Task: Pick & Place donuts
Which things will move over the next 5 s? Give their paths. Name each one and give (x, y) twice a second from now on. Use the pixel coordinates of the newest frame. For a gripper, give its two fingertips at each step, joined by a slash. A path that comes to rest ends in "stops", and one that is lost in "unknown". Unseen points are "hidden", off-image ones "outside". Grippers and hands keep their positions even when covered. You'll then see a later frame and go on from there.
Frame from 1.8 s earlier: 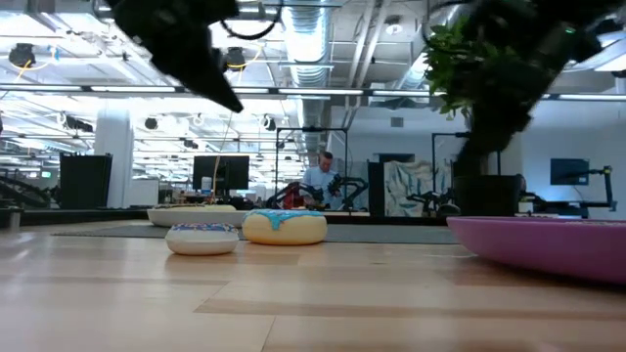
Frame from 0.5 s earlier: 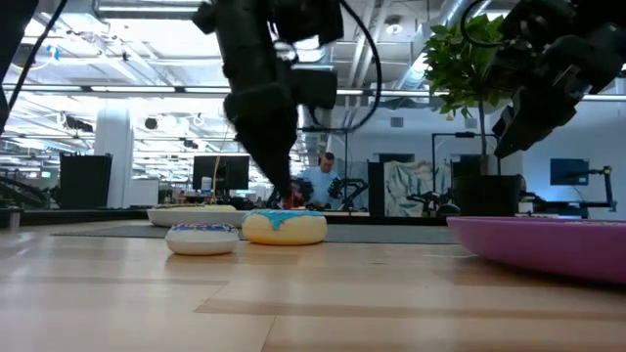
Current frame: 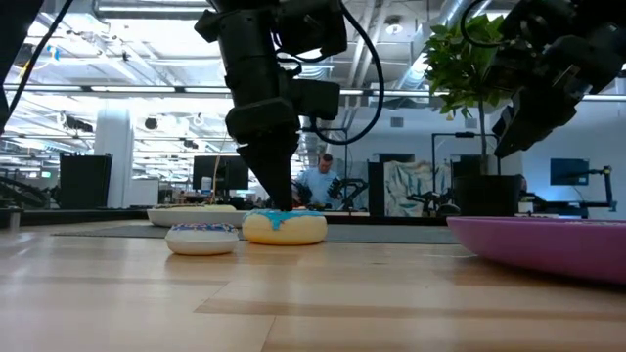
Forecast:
yellow donut with blue icing: (285, 227) (285, 227) (285, 227) (288, 223) (304, 201) (286, 165) (267, 173) (247, 192) (236, 203) (237, 206) (238, 209)
robot's left gripper: (289, 207)/(287, 212) (292, 209)/(290, 215) (293, 237)/(291, 245) (292, 238)/(290, 245) (308, 207)/(308, 210) (295, 168)/(293, 167) (247, 191)/(248, 186) (234, 211)/(236, 210) stops
robot's right gripper: (498, 155)/(498, 155) (498, 155)/(498, 155) (498, 155)/(498, 155) (497, 154)/(497, 154) (497, 154)/(497, 154) (496, 155)/(496, 155) (466, 146)/(466, 146) (457, 145)/(457, 145) stops

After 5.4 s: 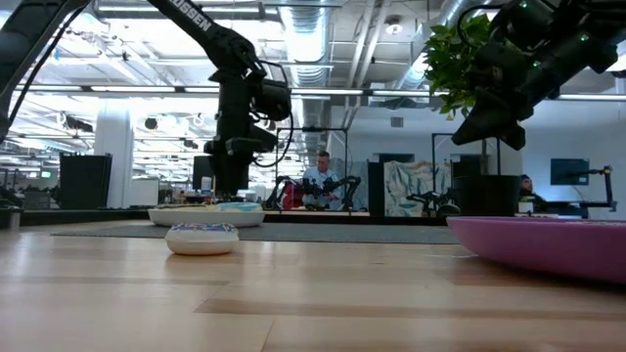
robot's left gripper: (223, 193)/(231, 195) (226, 174)/(241, 175) (244, 109)/(262, 107) (241, 71)/(260, 63) (263, 72)/(269, 68) (263, 165)/(256, 169) (228, 200)/(211, 205) (230, 200)/(216, 209) (208, 221)/(186, 230) (195, 256)/(166, 270) (218, 245)/(197, 260)
robot's right gripper: (454, 142)/(454, 142) (456, 141)/(456, 141) (458, 140)/(458, 140) (459, 142)/(459, 142) (475, 155)/(475, 155) stops

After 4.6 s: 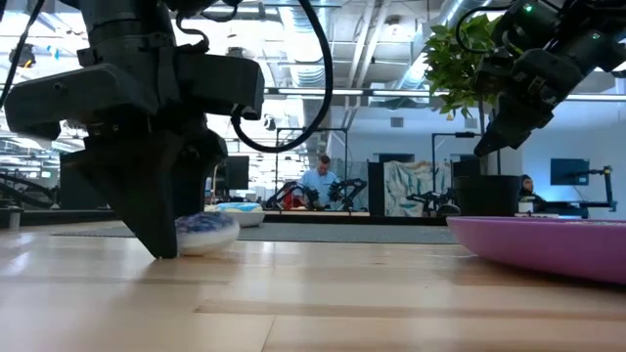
white donut with purple icing and sprinkles: (203, 234) (211, 236) (231, 232) (336, 194) (462, 148) (496, 171) (531, 195) (518, 198) hidden hidden hidden
robot's left gripper: (202, 251)/(176, 265) (220, 244)/(201, 260) (232, 242)/(218, 254) (308, 189)/(310, 190) (450, 157)/(459, 159) (522, 212)/(527, 214) (519, 215)/(523, 213) (506, 219)/(512, 215) (503, 219)/(510, 213) (450, 172)/(454, 168) (345, 165)/(340, 162)

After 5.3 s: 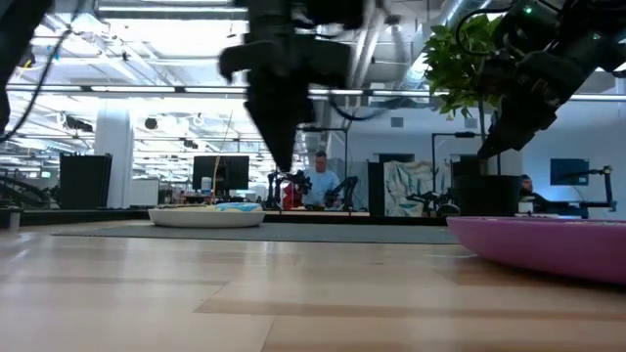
robot's left gripper: (286, 173)/(285, 173) (233, 117)/(233, 117) (190, 104)/(190, 103) (166, 84)/(166, 83) stops
robot's right gripper: (481, 157)/(481, 157) (478, 155)/(478, 155) (470, 148)/(470, 148) (469, 148)/(469, 148) (468, 147)/(468, 147) (477, 124)/(477, 124) (513, 91)/(513, 91) (512, 74)/(512, 74) (493, 88)/(493, 88) stops

